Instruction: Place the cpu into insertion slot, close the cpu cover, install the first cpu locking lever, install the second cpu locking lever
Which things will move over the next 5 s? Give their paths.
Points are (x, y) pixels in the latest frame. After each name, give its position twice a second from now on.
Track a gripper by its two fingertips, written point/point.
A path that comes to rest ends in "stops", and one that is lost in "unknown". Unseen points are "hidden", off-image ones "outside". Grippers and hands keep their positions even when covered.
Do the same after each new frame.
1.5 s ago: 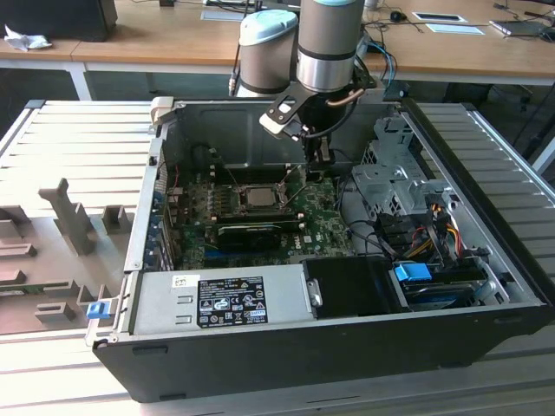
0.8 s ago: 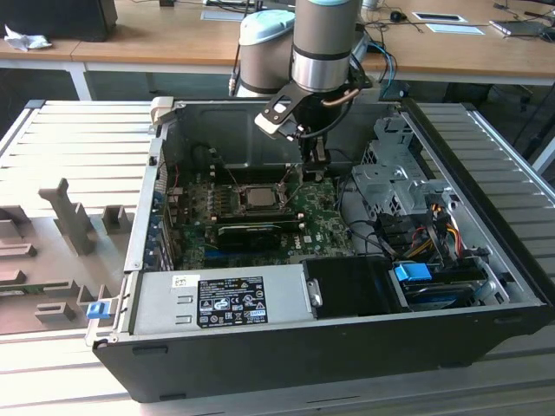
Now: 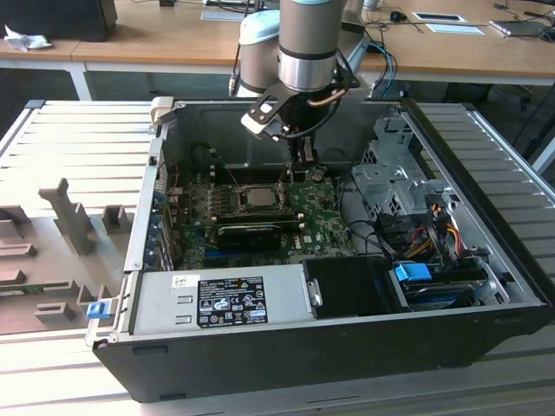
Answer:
metal CPU socket cover: (284, 181) (277, 186) (270, 191) (263, 196) stops
gripper: (299, 186)/(299, 185) (293, 186)/(293, 186) (269, 194)/(269, 194) (263, 194)/(263, 194) (262, 194)/(262, 194) (262, 189)/(262, 189) (263, 185)/(263, 184) (263, 177)/(263, 177) (263, 173)/(263, 173) stops

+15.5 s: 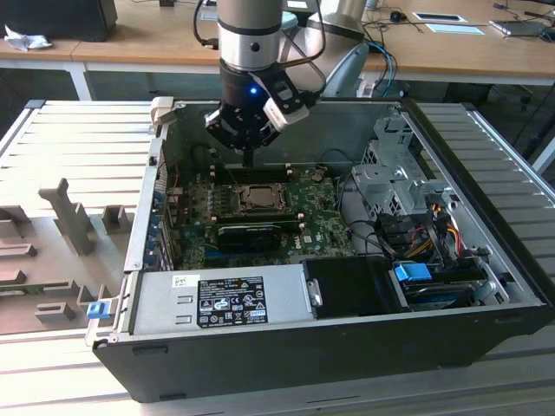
metal CPU locking lever: (230, 174) (230, 174) (230, 174) (230, 174) (230, 174) (230, 174) (232, 173) (234, 172) (243, 174) (251, 176) (256, 177)
gripper: (250, 172)/(250, 172) (238, 173)/(237, 173) (225, 176)/(224, 176) (217, 178)/(217, 178) (216, 174)/(216, 174) (216, 171)/(216, 171) (219, 171)/(219, 171) (225, 171)/(224, 171) (230, 171)/(230, 171) (243, 171)/(243, 171) (253, 171)/(253, 171)

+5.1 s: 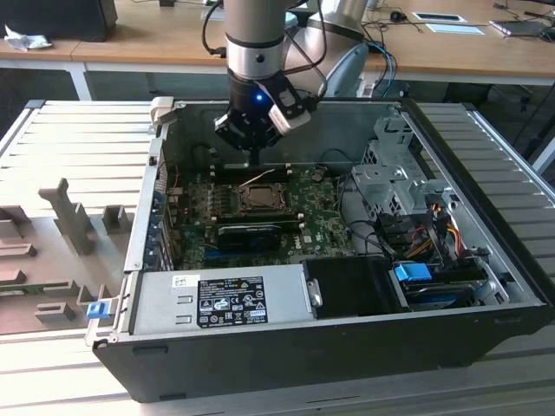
gripper: (254, 170)/(254, 170) (258, 171)/(258, 172) (259, 175)/(259, 175) (259, 178)/(259, 178) (260, 177)/(259, 177) (263, 178)/(262, 178) (265, 181)/(265, 181) (265, 182)/(265, 182) stops

